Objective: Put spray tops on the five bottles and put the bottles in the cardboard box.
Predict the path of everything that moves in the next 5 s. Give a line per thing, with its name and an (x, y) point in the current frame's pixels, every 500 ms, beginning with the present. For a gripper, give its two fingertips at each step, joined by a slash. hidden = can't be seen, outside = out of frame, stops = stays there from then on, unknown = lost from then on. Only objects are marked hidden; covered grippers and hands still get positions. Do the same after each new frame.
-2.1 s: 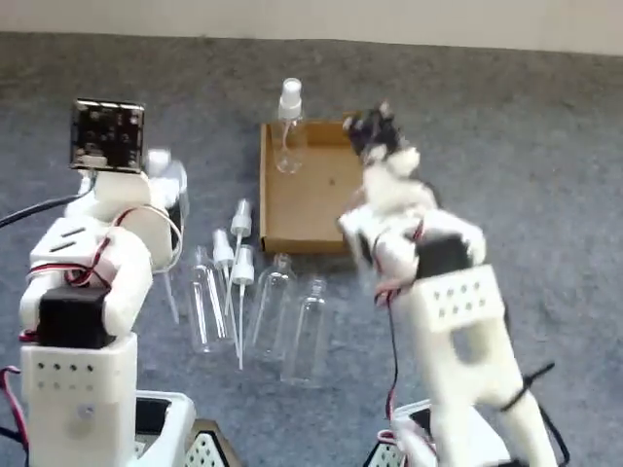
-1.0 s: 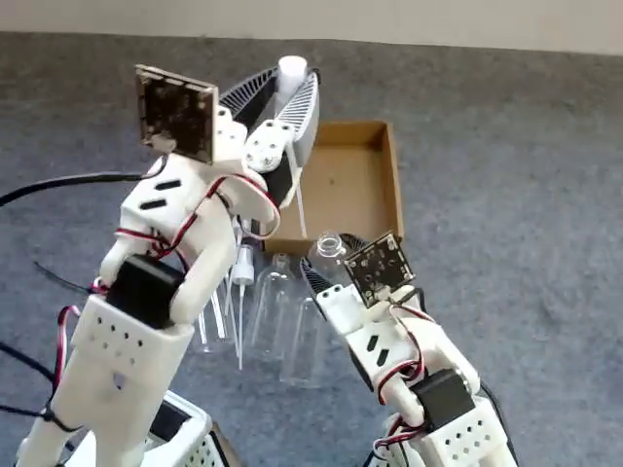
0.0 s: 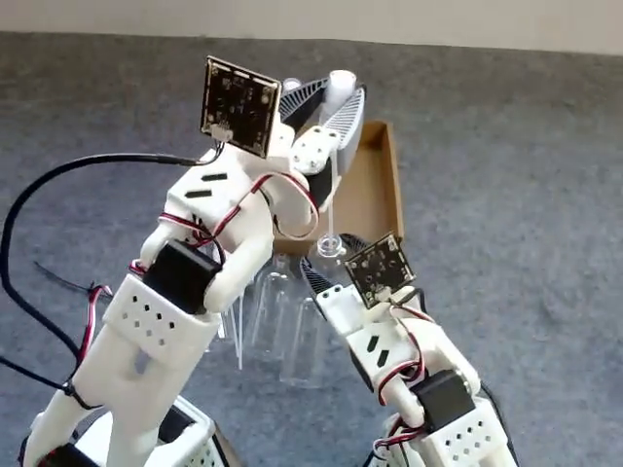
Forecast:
clear plastic bottle: (334, 290) (334, 290) (334, 290) (334, 290) (334, 290) (334, 290) (334, 290) (346, 276) (331, 225) (313, 180) (321, 171)
white spray top: (336, 146) (331, 147) (327, 165) (323, 206) (325, 239) (331, 250) (330, 250) (346, 235) (334, 180) (315, 135) (326, 131)
left gripper: (330, 79)/(364, 87) (323, 82)/(356, 88) (317, 102)/(349, 108) (312, 147)/(345, 154) (316, 179)/(349, 189) (310, 178)/(348, 190) (298, 172)/(337, 183) (233, 158)/(275, 164) (206, 189)/(255, 198) (225, 230)/(276, 248) (226, 231)/(278, 250)
right gripper: (302, 258)/(343, 234) (302, 258)/(343, 234) (302, 258)/(343, 234) (302, 258)/(343, 234) (302, 258)/(343, 234) (302, 258)/(343, 234) (302, 258)/(343, 234) (319, 244)/(364, 226) (307, 198)/(352, 183) (288, 159)/(332, 144) (302, 151)/(344, 139)

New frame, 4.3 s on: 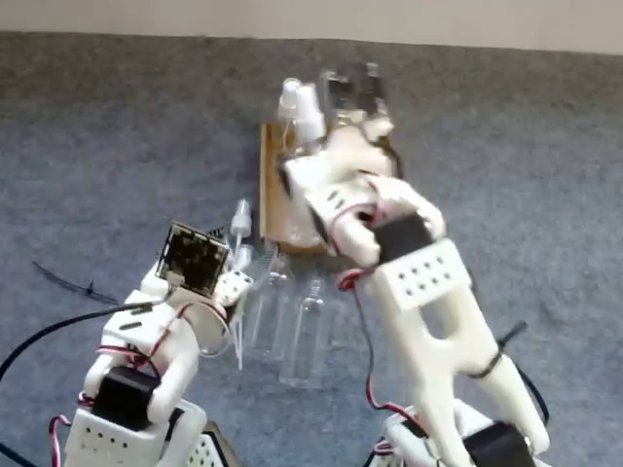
clear plastic bottle: (310, 183) (318, 174) (327, 166) (344, 148) (341, 137) (342, 140) (343, 143) (347, 144) stops
white spray top: (311, 136) (322, 132) (333, 128) (351, 111) (344, 103) (342, 106) (344, 110) hidden hidden (353, 116) (353, 116)
right gripper: (282, 161)/(327, 146) (296, 154)/(339, 141) (310, 147)/(351, 135) (328, 122)/(367, 116) (325, 112)/(361, 107) (325, 117)/(361, 111) (325, 122)/(362, 115) (324, 122)/(369, 114) (325, 113)/(374, 106) (326, 107)/(375, 100) (325, 131)/(374, 125)

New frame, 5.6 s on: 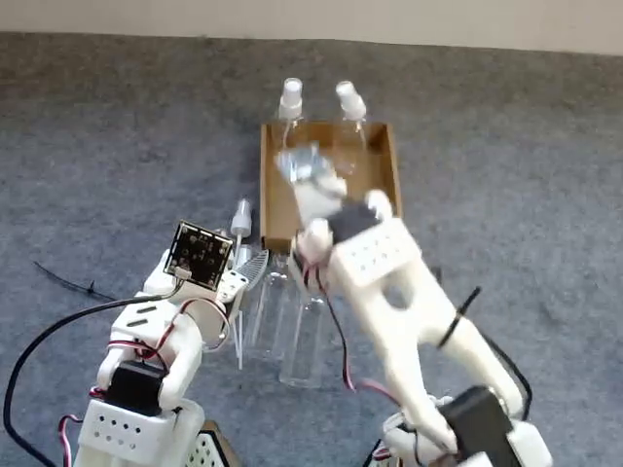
clear plastic bottle: (308, 334) (303, 334) (335, 333) (422, 329) (492, 326) hidden hidden hidden hidden hidden hidden
right gripper: (293, 261)/(336, 248) (286, 294)/(324, 289) (318, 307)/(353, 309) (409, 292)/(444, 298) (482, 281)/(517, 290) (489, 287)/(524, 297) (496, 292)/(531, 304) (492, 342)/(526, 354) (494, 347)/(528, 359) (489, 311)/(524, 323) (490, 264)/(526, 275)

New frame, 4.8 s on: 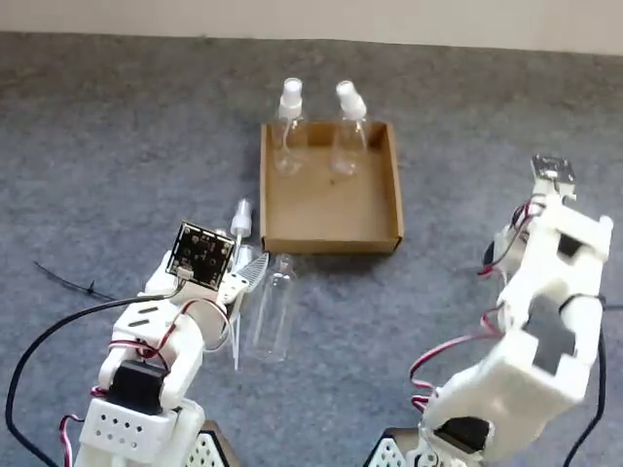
clear plastic bottle: hidden hidden hidden (505, 272) (502, 269) (490, 262) (479, 254) (443, 268) (400, 287) (391, 291) (382, 279)
white spray top: (237, 243) (237, 243) (237, 243) (237, 243) (237, 243) (237, 243) (237, 243) (236, 244) (235, 245) (227, 241) (208, 208)
left gripper: (221, 234)/(269, 252) (221, 234)/(269, 252) (221, 234)/(269, 252) (221, 234)/(269, 252) (211, 233)/(257, 249) (186, 230)/(228, 240) (161, 226)/(199, 231) (180, 221)/(215, 225) (210, 215)/(242, 218) (223, 214)/(246, 219) (208, 170)/(231, 175)
right gripper: (489, 265)/(524, 275) (493, 263)/(529, 275) (494, 250)/(533, 262) (492, 239)/(533, 250) (481, 241)/(520, 251) (464, 222)/(506, 229) (447, 203)/(492, 207) (410, 231)/(455, 226) (367, 270)/(413, 255) (358, 277)/(405, 261) (350, 260)/(398, 243)

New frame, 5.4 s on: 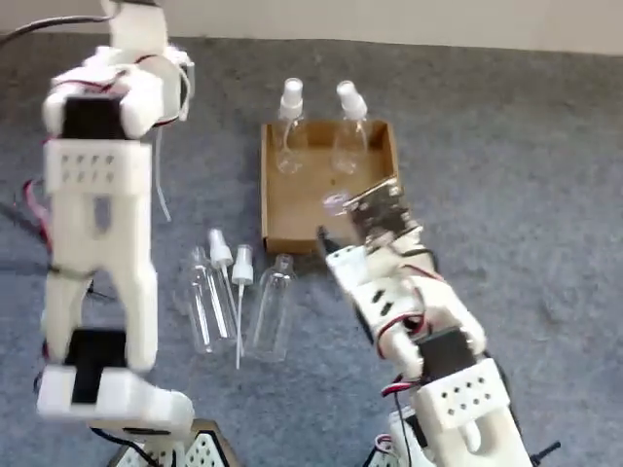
clear plastic bottle: (349, 257) (319, 270) (321, 281) (321, 281) (321, 281) (321, 281) (321, 281) (333, 279) (338, 278) stops
white spray top: (163, 136) (177, 161) (312, 122) (339, 125) (354, 148) (353, 151) (351, 155) (333, 196) (327, 214) (327, 218) (323, 220)
left gripper: (161, 64)/(190, 66) (167, 84)/(208, 88) (318, 49)/(356, 64) (356, 62)/(389, 79) (382, 90)/(412, 107) (379, 94)/(408, 112) (375, 98)/(405, 117) (351, 147)/(377, 164) (343, 166)/(369, 184) (330, 167)/(359, 185) (307, 152)/(348, 174)
right gripper: (320, 229)/(368, 207) (283, 238)/(327, 212) (284, 252)/(328, 226) (284, 252)/(328, 227) (284, 252)/(328, 227) (284, 252)/(328, 227) (284, 252)/(329, 227) (297, 249)/(343, 226) (302, 248)/(350, 226) (301, 247)/(350, 224) (300, 242)/(348, 221)

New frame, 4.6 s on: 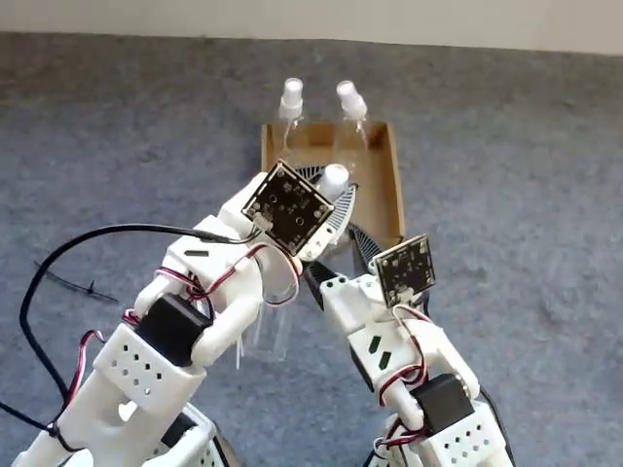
clear plastic bottle: (339, 276) (338, 274) (338, 274) (338, 275) (340, 274) (348, 260) (340, 231) (324, 227) (309, 222) (306, 225) (329, 195)
white spray top: (327, 219) (324, 220) (325, 220) (326, 221) (330, 223) (338, 204) (326, 175) (311, 172) (296, 170) (296, 174) (324, 143)
left gripper: (327, 166)/(356, 185) (297, 145)/(339, 167) (263, 121)/(307, 141) (273, 145)/(317, 165) (255, 169)/(299, 189) (185, 213)/(233, 225) (198, 225)/(243, 241) (222, 234)/(267, 252) (245, 242)/(290, 263) (257, 241)/(302, 263) (241, 235)/(287, 253)
right gripper: (301, 246)/(349, 224) (300, 242)/(348, 221) (300, 240)/(348, 221) (300, 241)/(347, 221) (303, 240)/(350, 220) (312, 223)/(360, 205) (302, 199)/(349, 182) (287, 197)/(335, 180) (273, 195)/(320, 178) (270, 197)/(319, 179) (296, 169)/(346, 154)

